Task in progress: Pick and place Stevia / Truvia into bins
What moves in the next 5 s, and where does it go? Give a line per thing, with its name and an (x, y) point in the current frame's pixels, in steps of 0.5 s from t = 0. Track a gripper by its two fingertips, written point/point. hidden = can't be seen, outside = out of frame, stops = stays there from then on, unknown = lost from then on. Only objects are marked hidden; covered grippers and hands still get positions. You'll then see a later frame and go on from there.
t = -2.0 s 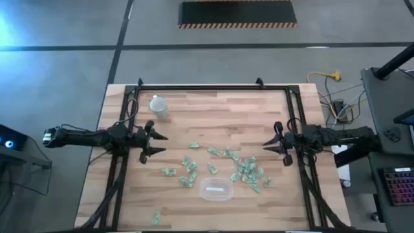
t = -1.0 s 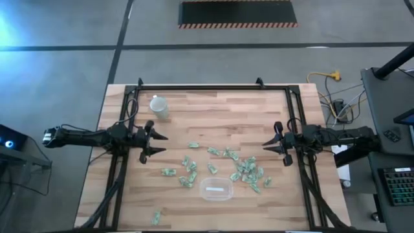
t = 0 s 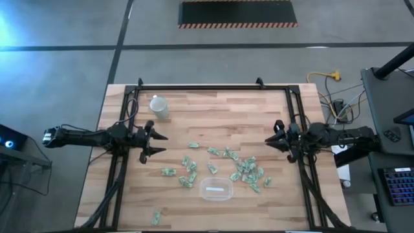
green sweetener packet: (193, 145) (193, 145) (193, 145) (193, 145) (193, 145) (193, 145) (193, 145) (193, 145) (193, 145) (201, 151) (213, 170)
robot's left gripper: (168, 141)/(167, 150) (168, 141)/(167, 150) (154, 126)/(149, 135) (146, 122)/(140, 131) (154, 123)/(149, 131) (181, 137)/(180, 145) (191, 141)/(191, 150) (192, 141)/(193, 149) (193, 145)/(193, 149) (201, 153)/(201, 153) (211, 170)/(211, 170)
robot's right gripper: (266, 142)/(265, 141) (271, 131)/(270, 130) (274, 128)/(273, 127) (273, 129)/(272, 128) (265, 126)/(264, 125) (259, 123)/(259, 121) (253, 128)/(253, 126) (252, 131)/(252, 129) (251, 132)/(252, 130) (252, 134)/(252, 132) (257, 138)/(258, 135)

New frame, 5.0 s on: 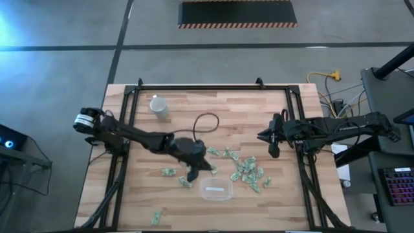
green sweetener packet: (213, 170) (212, 183) (212, 191) stops
green sweetener packet: (267, 182) (267, 182) (267, 182) (267, 182) (267, 182) (267, 183) (264, 184) (262, 184) (244, 179) (228, 184) (219, 188)
robot's left gripper: (211, 170)/(211, 170) (212, 184)/(212, 184) (214, 185)/(214, 190) (190, 175)/(191, 181) (178, 173)/(179, 178) (177, 172)/(177, 178) (175, 172)/(175, 177) stops
robot's right gripper: (257, 138)/(258, 135) (257, 137)/(258, 135) (258, 146)/(258, 144) (266, 169)/(266, 167) (270, 181)/(269, 179) (268, 186)/(266, 182) (268, 184)/(267, 179) (265, 183)/(265, 183) (243, 176)/(243, 176) (227, 186)/(227, 186) (221, 187)/(221, 185)

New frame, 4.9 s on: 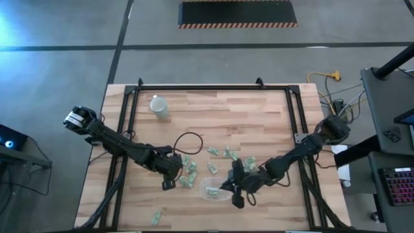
green sweetener packet: hidden hidden hidden hidden (191, 181) (209, 188) stops
green sweetener packet: hidden hidden hidden hidden hidden (255, 188) (255, 188) (255, 188) (251, 188) (241, 189) (232, 190)
robot's left gripper: (176, 169)/(177, 174) (168, 167)/(168, 173) (171, 169)/(171, 174) (172, 172)/(172, 172) (191, 180)/(191, 180) (207, 186)/(207, 186) (210, 186)/(210, 188) (203, 178)/(203, 184) (183, 170)/(184, 175) (173, 174)/(174, 178) (168, 175)/(169, 180)
robot's right gripper: (221, 187)/(221, 186) (221, 189)/(221, 184) (221, 188)/(221, 185) (223, 188)/(223, 186) (248, 181)/(249, 179) (262, 175)/(262, 173) (259, 186)/(259, 184) (257, 191)/(258, 186) (257, 191)/(257, 190) (247, 200)/(246, 200) (235, 189)/(235, 189)

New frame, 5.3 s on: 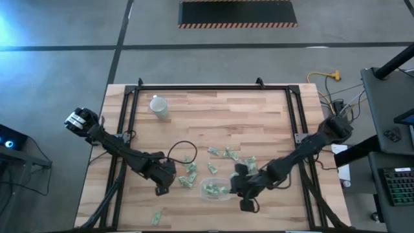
green sweetener packet: hidden hidden hidden hidden hidden (192, 184) (205, 185) (211, 187) stops
green sweetener packet: hidden hidden hidden hidden hidden hidden (260, 173) (260, 173) (260, 173) (256, 175) (251, 179)
robot's left gripper: (167, 175)/(168, 179) (163, 172)/(163, 177) (168, 169)/(168, 174) (168, 174)/(168, 179) (172, 178)/(172, 178) (194, 188)/(194, 188) (207, 184)/(207, 184) (210, 184)/(210, 188) (200, 178)/(200, 183) (189, 170)/(189, 175) (182, 167)/(183, 172)
robot's right gripper: (230, 192)/(230, 192) (227, 192)/(227, 190) (229, 193)/(228, 187) (243, 184)/(242, 180) (257, 175)/(258, 172) (261, 172)/(261, 170) (262, 172)/(263, 168) (261, 178)/(263, 172) (260, 178)/(261, 173) (259, 175)/(259, 175) (256, 181)/(256, 181)

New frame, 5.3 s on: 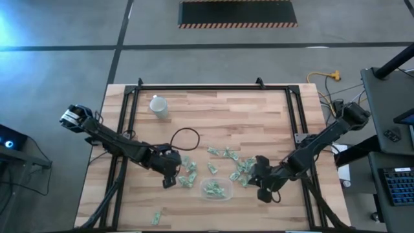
green sweetener packet: (248, 181) (233, 187) (224, 191) stops
green sweetener packet: (186, 161) (186, 161) (186, 161) (186, 161) (186, 161) hidden hidden hidden (209, 175) (211, 182) (213, 187)
robot's left gripper: (177, 166)/(178, 171) (176, 166)/(177, 170) (176, 166)/(177, 170) (176, 166)/(177, 170) (184, 157)/(185, 161) (185, 156)/(188, 159) (187, 159)/(187, 159) (201, 169)/(201, 169) (208, 176)/(208, 176) (211, 185)/(211, 185) (211, 183)/(211, 188)
robot's right gripper: (248, 183)/(248, 183) (233, 188)/(233, 188) (227, 192)/(227, 192) (227, 193)/(227, 189) (237, 187)/(237, 183) (246, 178)/(247, 175) (254, 175)/(255, 173) (258, 174)/(258, 172) (253, 178)/(254, 175) (253, 178)/(254, 174) (250, 182)/(251, 178)

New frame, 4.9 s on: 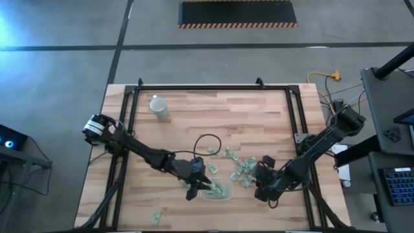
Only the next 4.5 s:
green sweetener packet: (252, 179) (252, 179) (252, 179) (245, 181) (239, 183) (233, 184) (228, 185) (224, 188) stops
robot's left gripper: (211, 183)/(211, 188) (210, 182)/(209, 187) (208, 182)/(208, 186) (206, 183)/(206, 188) (187, 183)/(187, 188) (186, 178)/(187, 183) (182, 177)/(183, 181) (180, 177)/(180, 182) (181, 178)/(181, 183) (183, 179)/(183, 180)
robot's right gripper: (251, 180)/(252, 176) (251, 179)/(252, 175) (253, 183)/(254, 178) (254, 182)/(254, 182) (240, 189)/(240, 189) (229, 184)/(229, 184) (230, 188)/(229, 186) stops

